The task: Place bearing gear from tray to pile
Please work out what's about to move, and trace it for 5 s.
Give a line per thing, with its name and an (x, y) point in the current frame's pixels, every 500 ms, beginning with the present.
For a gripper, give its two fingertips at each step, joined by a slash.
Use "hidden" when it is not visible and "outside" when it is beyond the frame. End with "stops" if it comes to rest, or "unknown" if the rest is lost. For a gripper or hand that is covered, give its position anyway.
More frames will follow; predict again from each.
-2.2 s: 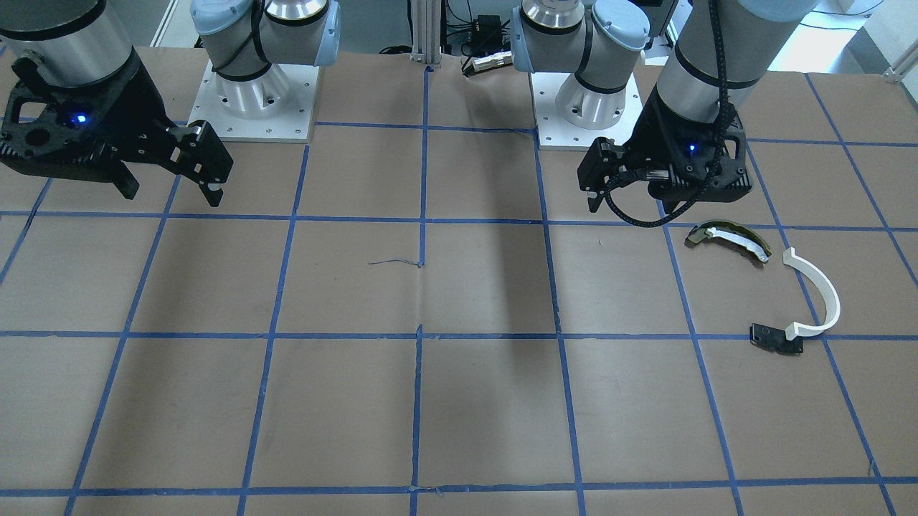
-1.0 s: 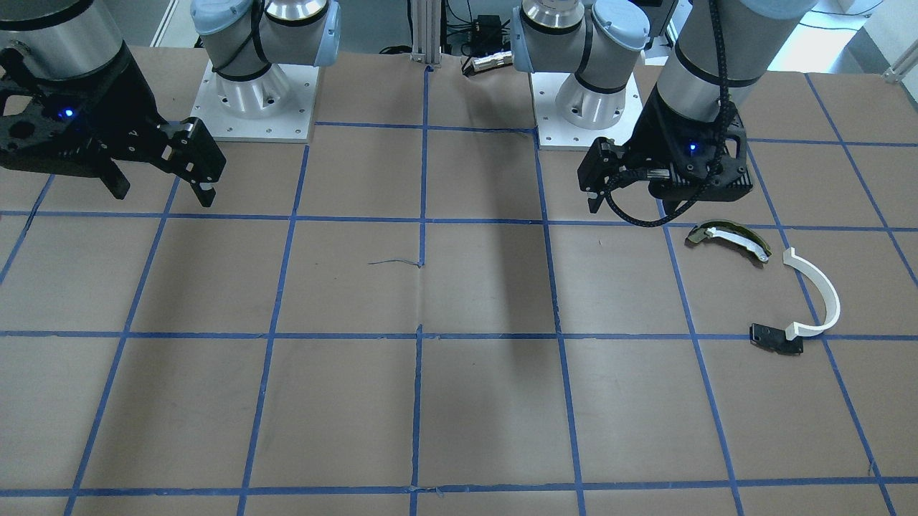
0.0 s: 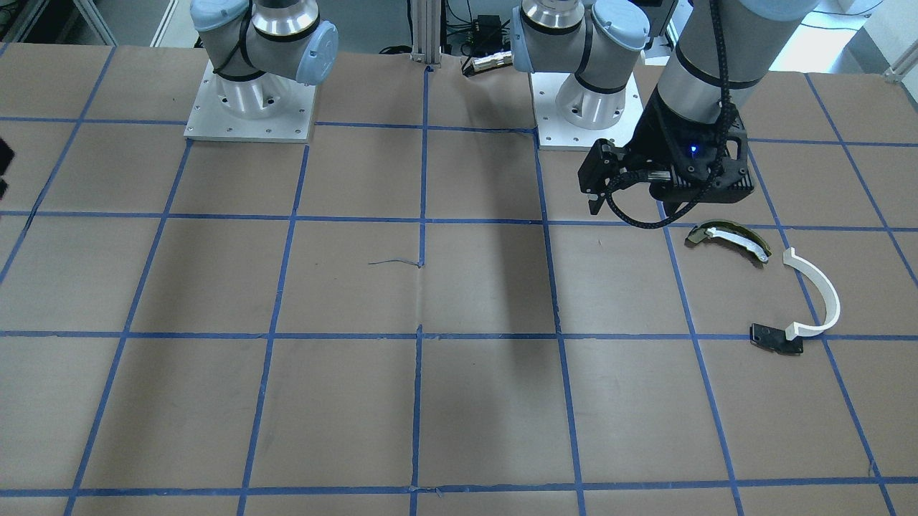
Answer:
robot's right gripper: outside outside outside outside outside outside outside outside outside outside (168, 272)/(148, 275)

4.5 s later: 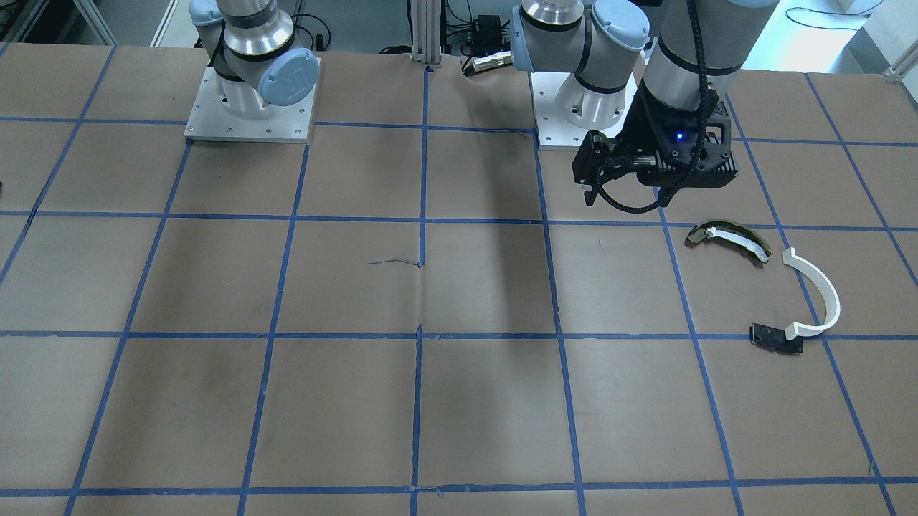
small black bearing gear: hidden hidden hidden hidden (440, 355) (463, 358) (463, 358) hidden hidden hidden hidden
robot's left gripper: (657, 203)/(590, 202) (655, 203)/(588, 202) (656, 207)/(589, 206) (659, 210)/(593, 210) (643, 248)/(578, 247) (604, 290)/(539, 288) (563, 339)/(501, 344) (510, 346)/(460, 371) (489, 361)/(445, 390) (483, 345)/(442, 374) (469, 347)/(445, 363)
robot's right gripper: outside (183, 276)/(163, 279) (353, 327)/(335, 327) (420, 318)/(401, 316) (362, 345)/(309, 343) (160, 360)/(98, 367) (2, 339)/outside outside outside outside outside

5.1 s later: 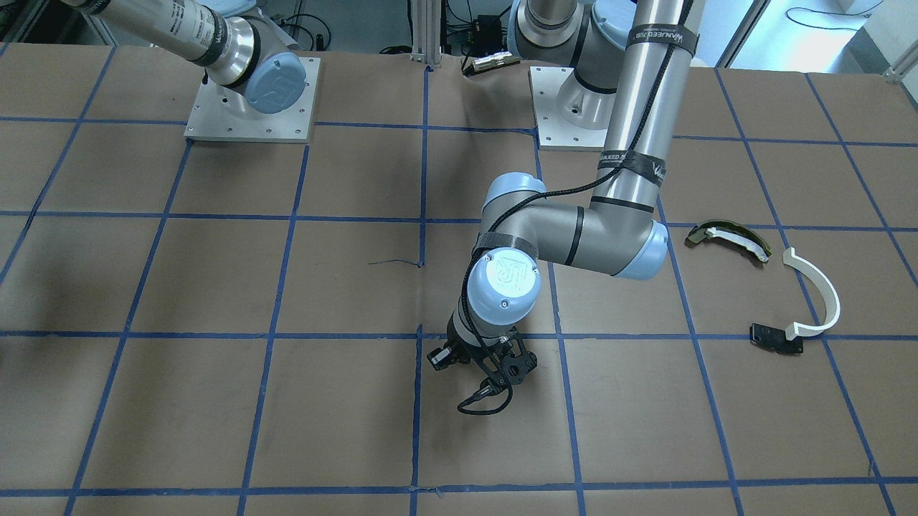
small black bearing gear: hidden hidden hidden hidden hidden hidden hidden hidden hidden (23, 325) (170, 331)
robot's left gripper: (466, 350)/(448, 361) (464, 359)/(457, 363) (479, 361)/(472, 365) (573, 346)/(566, 349) (679, 313)/(672, 316) (734, 275)/(728, 277) (748, 266)/(742, 268) (753, 264)/(731, 272) (775, 272)/(732, 284) (807, 275)/(758, 289) (761, 283)/(705, 297)
robot's right gripper: outside outside outside outside outside outside outside outside outside (14, 314)/outside (170, 316)/(156, 318)

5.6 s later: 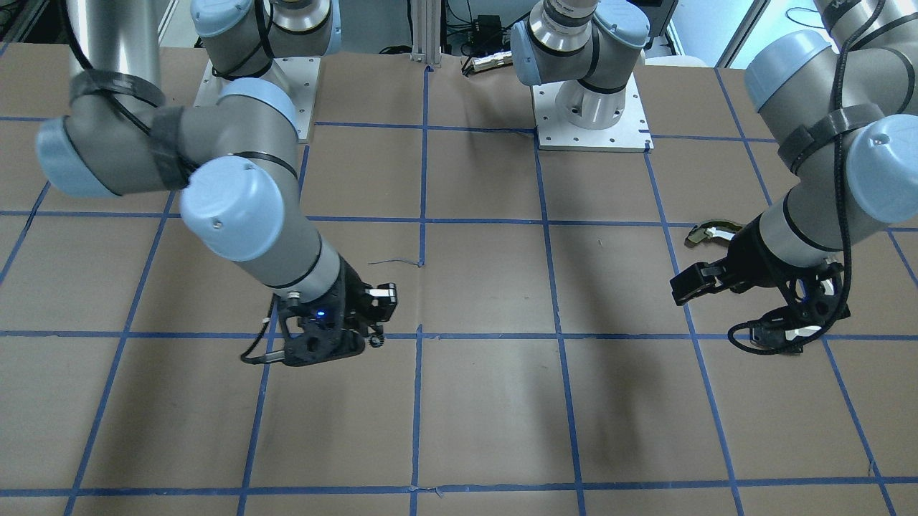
small black bearing gear: (376, 340) (402, 341) (429, 342) (442, 343) (442, 343) (442, 343) (442, 343) hidden hidden hidden hidden
robot's left gripper: (733, 288)/(678, 300) (731, 288)/(676, 300) (731, 290)/(676, 301) (704, 307)/(648, 315) (606, 336)/(547, 336) (531, 343)/(473, 339) (483, 348)/(428, 341) (475, 343)/(424, 337) (470, 344)/(430, 339) (466, 345)/(430, 341) (456, 344)/(440, 342)
robot's right gripper: (378, 326)/(366, 329) (445, 324)/(435, 327) (454, 326)/(419, 334) (385, 300)/(321, 305) (274, 201)/(201, 192) (253, 191)/(179, 180) (247, 203)/(171, 194) stops

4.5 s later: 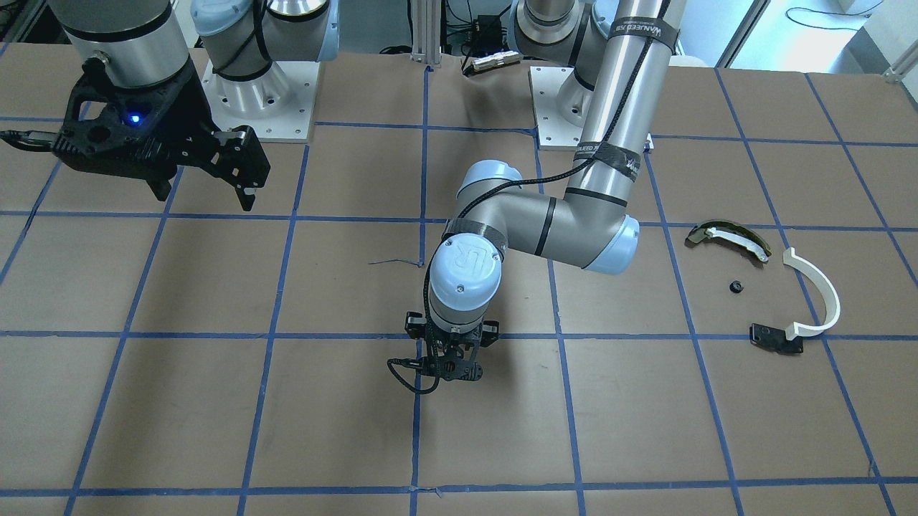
robot's left gripper: (466, 345)/(430, 342) (455, 344)/(442, 342) (457, 347)/(443, 346) (573, 352)/(558, 351) (752, 318)/(739, 318) (775, 292)/(765, 292) (760, 289)/(750, 289) (760, 287)/(749, 286) (759, 288)/(749, 288) (769, 289)/(740, 288) (795, 287)/(751, 287)

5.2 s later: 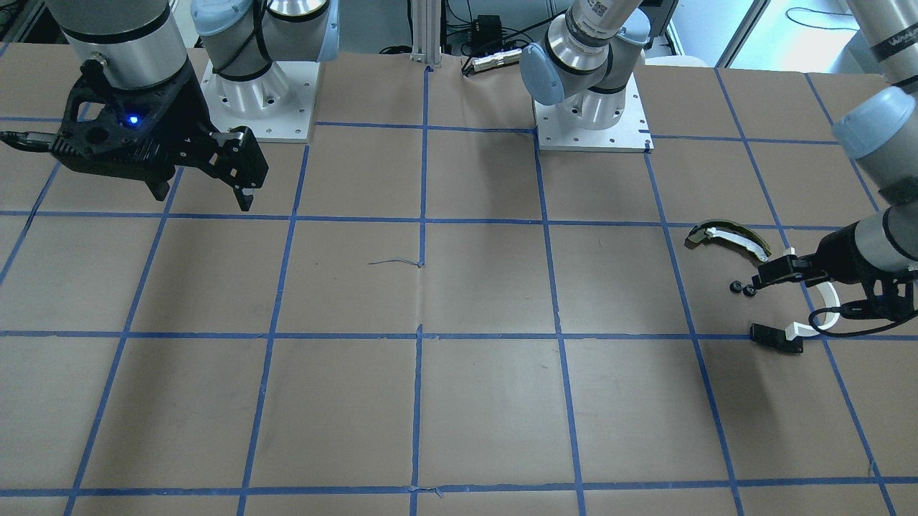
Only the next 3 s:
robot's left gripper: (805, 279)/(757, 282) (787, 230)/(722, 240) (696, 204)/(626, 207) (651, 208)/(582, 207) (657, 207)/(589, 206) (665, 203)/(599, 204) (665, 203)/(599, 204)

